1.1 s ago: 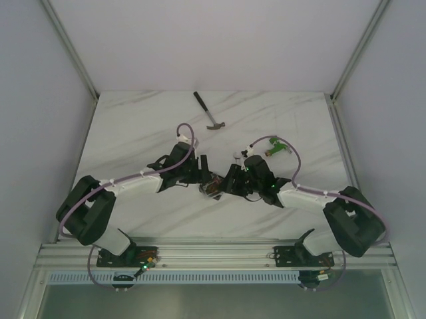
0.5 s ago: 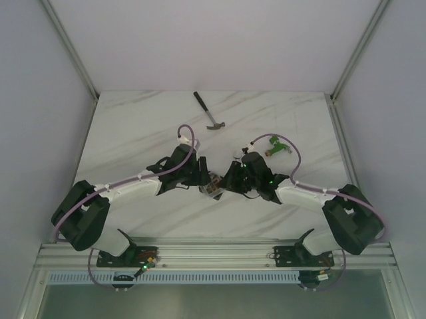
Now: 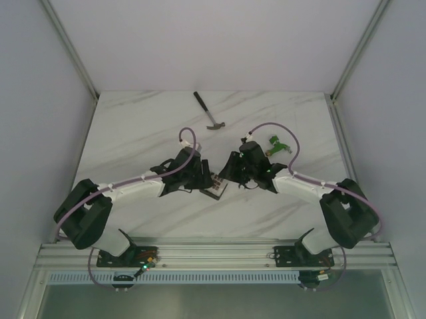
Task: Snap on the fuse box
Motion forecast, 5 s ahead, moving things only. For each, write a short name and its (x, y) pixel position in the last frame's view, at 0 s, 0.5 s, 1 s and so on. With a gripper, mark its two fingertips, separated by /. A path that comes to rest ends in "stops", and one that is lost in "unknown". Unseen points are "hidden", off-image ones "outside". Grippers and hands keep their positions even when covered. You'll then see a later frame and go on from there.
robot's left gripper: (201, 184)/(213, 183) (200, 184)/(213, 183) (194, 180)/(211, 179) (196, 181)/(211, 180) (201, 188)/(210, 186) (202, 191)/(209, 189) (206, 202)/(213, 200) (198, 184)/(208, 181) (201, 183)/(207, 181) (203, 185)/(207, 183) (207, 198)/(210, 197)
robot's right gripper: (219, 175)/(227, 177) (218, 178)/(226, 180) (218, 176)/(229, 179) (222, 187)/(229, 189) (220, 189)/(225, 190) (220, 190)/(225, 191) (223, 190)/(230, 189) (226, 181)/(234, 180) (220, 181)/(226, 180) (220, 181)/(224, 181) (204, 174)/(208, 173)

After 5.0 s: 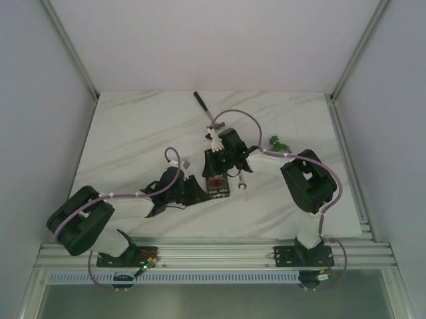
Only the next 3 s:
robot's left gripper: (206, 199)/(210, 197) (200, 188)/(210, 186) (207, 187)/(213, 186) (191, 182)/(205, 178) (121, 169)/(141, 158) (110, 172)/(130, 162) (120, 160)/(142, 156)
robot's right gripper: (204, 175)/(208, 173) (221, 176)/(230, 173) (224, 189)/(228, 188) (235, 176)/(248, 174) (288, 161)/(310, 167) (293, 158)/(315, 163) (290, 152)/(312, 155)

